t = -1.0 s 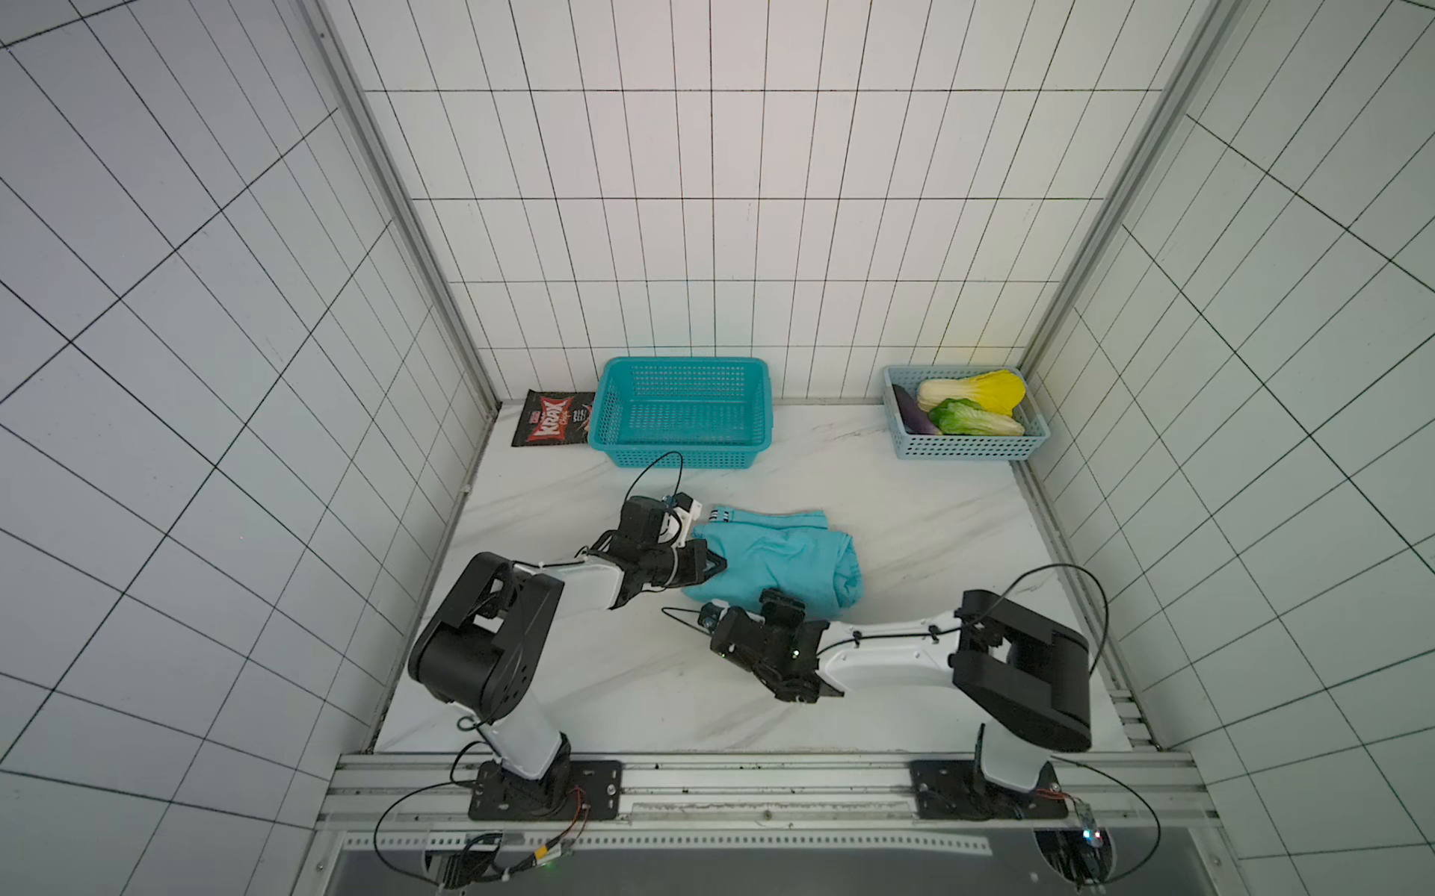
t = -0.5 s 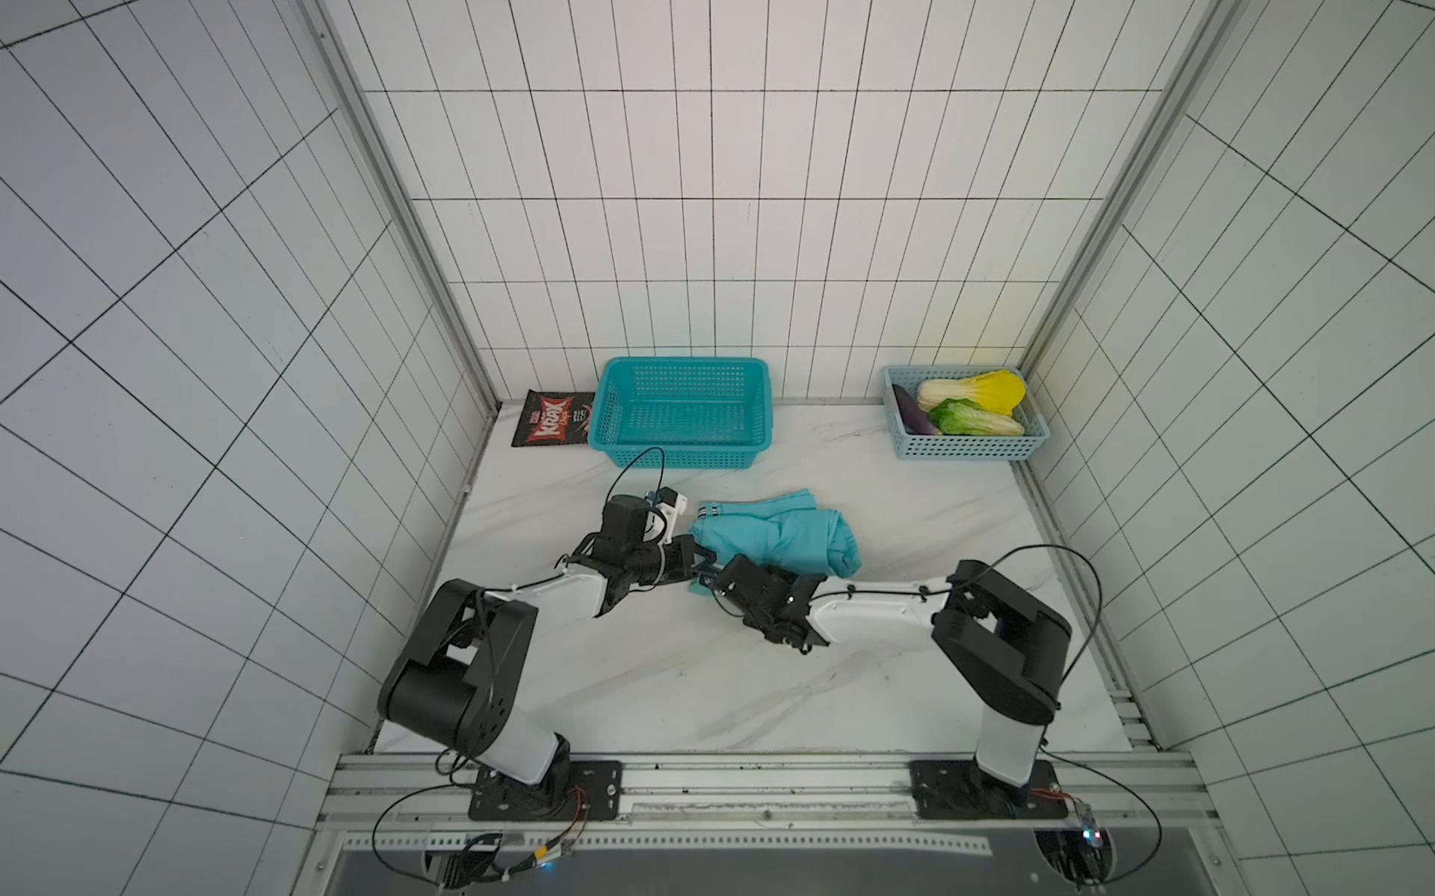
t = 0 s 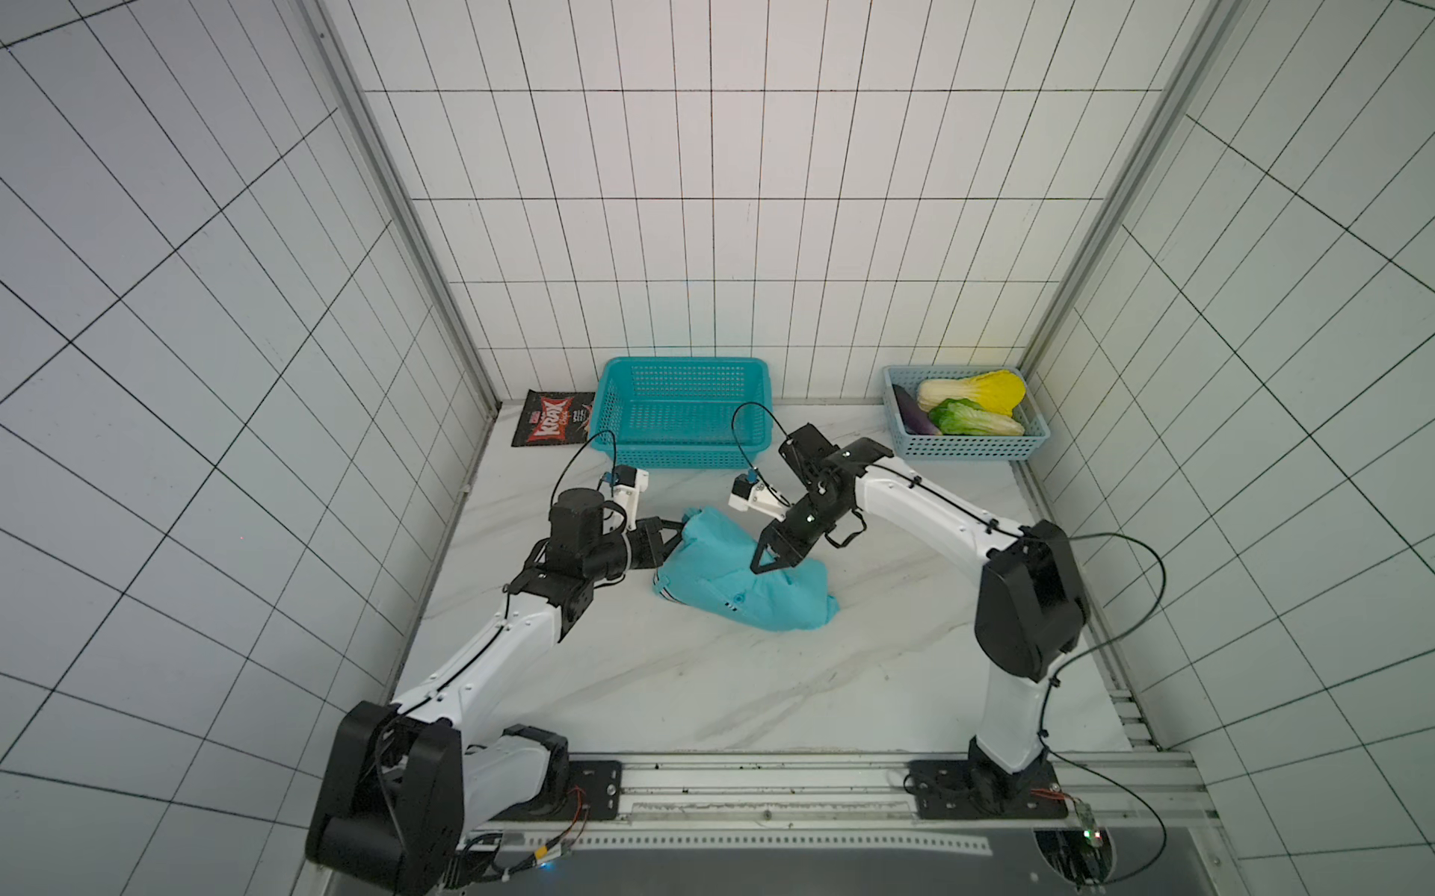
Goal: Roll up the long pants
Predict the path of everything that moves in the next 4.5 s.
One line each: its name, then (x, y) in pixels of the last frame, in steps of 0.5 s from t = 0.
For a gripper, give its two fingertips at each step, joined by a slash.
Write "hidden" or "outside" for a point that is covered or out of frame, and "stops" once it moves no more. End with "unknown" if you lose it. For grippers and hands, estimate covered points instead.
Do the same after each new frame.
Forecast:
turquoise long pants: (744, 573) (749, 558) (732, 524) (733, 478) (720, 389) (701, 378) (687, 407) stops
robot's left gripper: (686, 528)/(686, 528) (671, 575)/(674, 573) (682, 544)/(689, 538) (717, 513)/(721, 509) (730, 374)/(734, 370) (644, 394)/(653, 376) (608, 368)/(615, 350) (567, 444)/(605, 430) (510, 523)/(561, 504) (546, 503)/(596, 496)
robot's right gripper: (754, 568)/(757, 565) (750, 555)/(753, 554) (742, 509)/(746, 509) (725, 451)/(728, 450) (729, 361)/(733, 359) (724, 385)/(728, 381) (706, 414)/(726, 386) (831, 403)/(884, 378) (954, 527)/(1011, 537) (945, 522)/(999, 533)

